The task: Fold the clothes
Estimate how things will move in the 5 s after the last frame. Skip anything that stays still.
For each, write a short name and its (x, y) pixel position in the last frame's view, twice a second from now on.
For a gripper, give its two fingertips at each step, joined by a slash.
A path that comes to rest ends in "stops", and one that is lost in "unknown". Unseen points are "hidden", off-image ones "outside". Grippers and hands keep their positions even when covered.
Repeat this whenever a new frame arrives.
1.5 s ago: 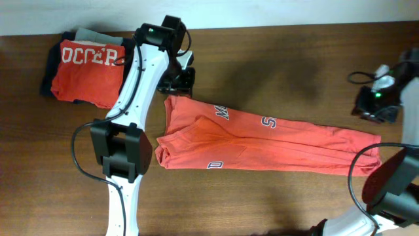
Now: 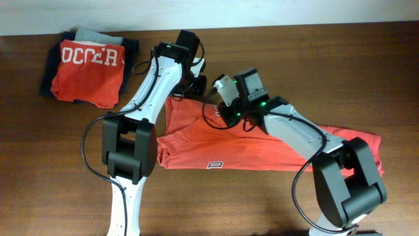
robot's left gripper: (196, 97)/(196, 97) (193, 102)/(193, 102) (192, 104)/(192, 104) (191, 104)/(192, 104) (191, 104)/(192, 104) (190, 104)/(191, 104) (189, 104)/(191, 104) (189, 104)/(191, 104) (189, 104)/(191, 104) (189, 104)/(191, 104) (177, 91)/(186, 92)
robot's right gripper: (219, 107)/(219, 107) (216, 112)/(217, 111) (208, 123)/(218, 114) (204, 122)/(212, 115) (202, 123)/(209, 116) (207, 124)/(207, 124) (212, 147)/(212, 147) (216, 162)/(216, 162) (212, 160)/(212, 160) (218, 153)/(218, 153) (220, 152)/(220, 152)

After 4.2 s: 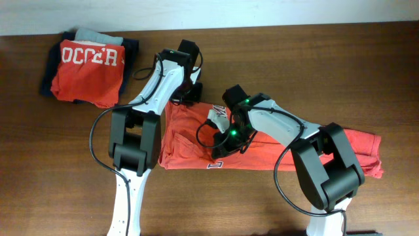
robot's left gripper: (189, 104)/(191, 104) (185, 104)/(187, 104) (176, 100)/(184, 100) (177, 132)/(179, 132) (169, 137)/(179, 136) (175, 140)/(176, 140) (170, 136)/(170, 136) (168, 135)/(168, 135) (161, 131)/(174, 131) (186, 116)/(186, 116) (199, 112)/(199, 112)
robot's right gripper: (213, 157)/(213, 157) (219, 152)/(220, 152) (220, 152)/(220, 152) (220, 151)/(220, 151) (220, 151)/(220, 151) (220, 151)/(220, 151) (222, 147)/(222, 147) (219, 142)/(223, 141) (210, 127)/(226, 122) (242, 129)/(243, 129) (244, 137)/(245, 137)

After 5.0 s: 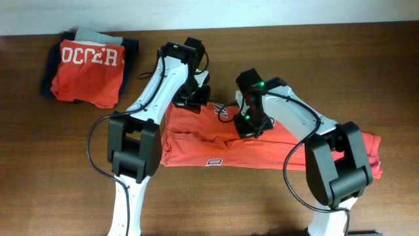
robot's right gripper: (244, 137)/(245, 137) (244, 135)/(244, 135) (247, 141)/(247, 141) (256, 162)/(256, 162) (261, 140)/(261, 140) (275, 159)/(275, 159) (289, 151)/(289, 151) (289, 147)/(289, 147) (300, 166)/(300, 166) (318, 149)/(318, 150) (345, 166)/(345, 166)

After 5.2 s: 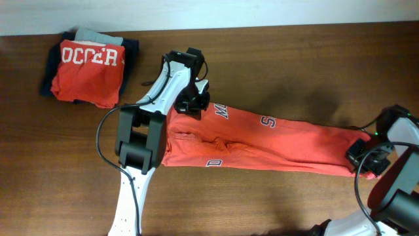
red T-shirt with lettering: (257, 141) (257, 141) (257, 141) (257, 141) (257, 140) (258, 134) (263, 130) (276, 128) (262, 129) (253, 131) (249, 132)
robot's left gripper: (200, 118)/(200, 118) (194, 116)/(194, 116) (193, 116)/(193, 116) (192, 116)/(196, 116) (192, 115)/(196, 115) (185, 80)/(192, 80) (142, 84)/(149, 82) (134, 85)/(143, 82) (133, 82)/(143, 79) stops
robot's right gripper: (353, 171)/(353, 172) (364, 170)/(364, 170) (373, 152)/(385, 166) (363, 150)/(381, 166) (365, 156)/(370, 160) (365, 141)/(365, 142) (375, 125)/(376, 125) (387, 100)/(388, 100) (323, 92)/(323, 92) (279, 110)/(279, 110) (256, 123)/(258, 122)

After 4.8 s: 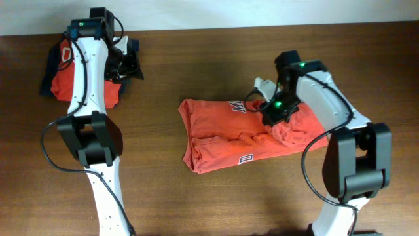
robot's right gripper: (263, 122)/(263, 122) (251, 123)/(260, 118) (270, 112)/(272, 111) (257, 139)/(258, 139) (257, 135)/(257, 135) (261, 130)/(261, 130) (260, 149)/(260, 149) (254, 126)/(254, 126) (249, 121)/(253, 120) (267, 101)/(278, 99) (315, 119)/(330, 120)

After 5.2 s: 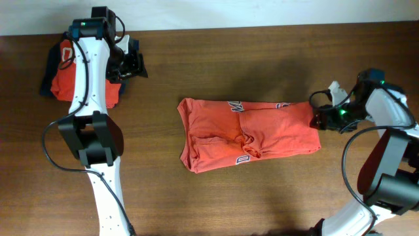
red T-shirt with lettering: (245, 133) (245, 133) (271, 130) (302, 124) (286, 125) (276, 128) (268, 132) (261, 139) stops
robot's left gripper: (130, 81)/(147, 76) (130, 81)/(148, 76) (130, 81)/(147, 76) (130, 81)/(147, 76) (130, 80)/(147, 74) (130, 79)/(147, 74) (130, 79)/(147, 73) (130, 79)/(147, 73) (130, 79)/(147, 73) (163, 77)/(163, 77) (223, 96)/(223, 96)
robot's right gripper: (310, 125)/(324, 126) (309, 128)/(310, 128) (346, 115)/(346, 115) (358, 99)/(358, 99) (299, 100)/(300, 100) (270, 106)/(270, 106) (252, 124)/(252, 123) (244, 137)/(245, 137) (232, 149)/(242, 142) (248, 111)/(258, 106) (299, 99)/(323, 100)

